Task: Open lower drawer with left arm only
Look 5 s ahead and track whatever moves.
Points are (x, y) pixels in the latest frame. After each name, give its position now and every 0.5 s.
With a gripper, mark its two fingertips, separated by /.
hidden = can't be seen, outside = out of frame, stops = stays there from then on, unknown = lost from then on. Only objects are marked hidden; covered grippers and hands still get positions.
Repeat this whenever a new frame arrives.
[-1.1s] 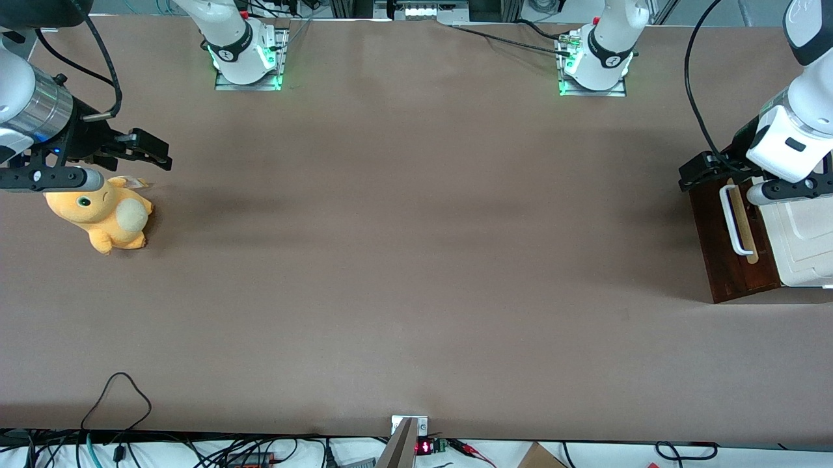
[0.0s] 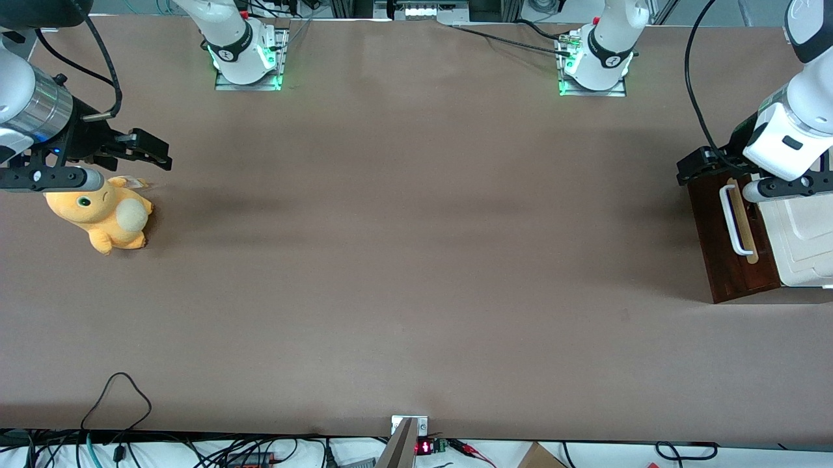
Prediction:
wooden lower drawer with white handle: (789, 220) (789, 220) (789, 220) (789, 220) (789, 220) (789, 220) (789, 220) (788, 220) (788, 220) (781, 220) (758, 221)
gripper: (680, 181)/(730, 175) (675, 176)/(725, 172) (686, 186)/(742, 177) (684, 198)/(728, 186) (702, 216)/(739, 207) (710, 221)/(745, 214) (718, 220)/(743, 215) (722, 218)/(742, 214) (733, 215)/(741, 214) (728, 217)/(735, 215) (701, 220)/(708, 218)

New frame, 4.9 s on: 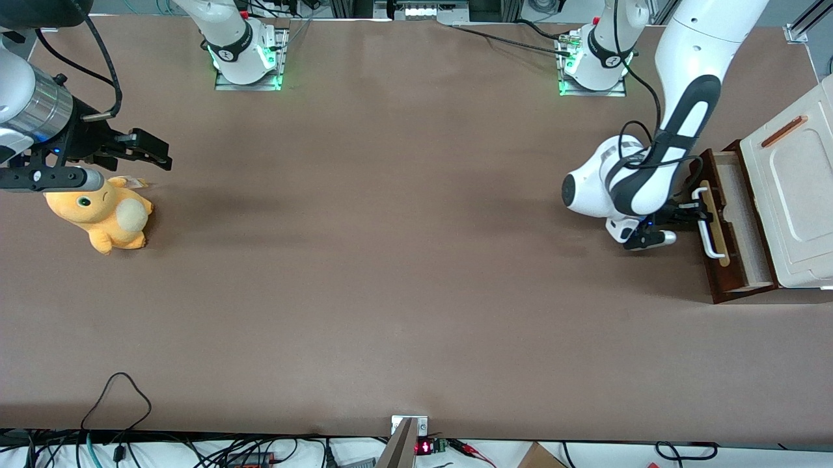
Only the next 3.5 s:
gripper: (706, 219)/(713, 218) (693, 221)/(700, 219) (681, 227)/(691, 225) (645, 222)/(680, 213) (619, 208)/(666, 194) (655, 186)/(705, 178) (671, 184)/(721, 180) (672, 184)/(723, 180)

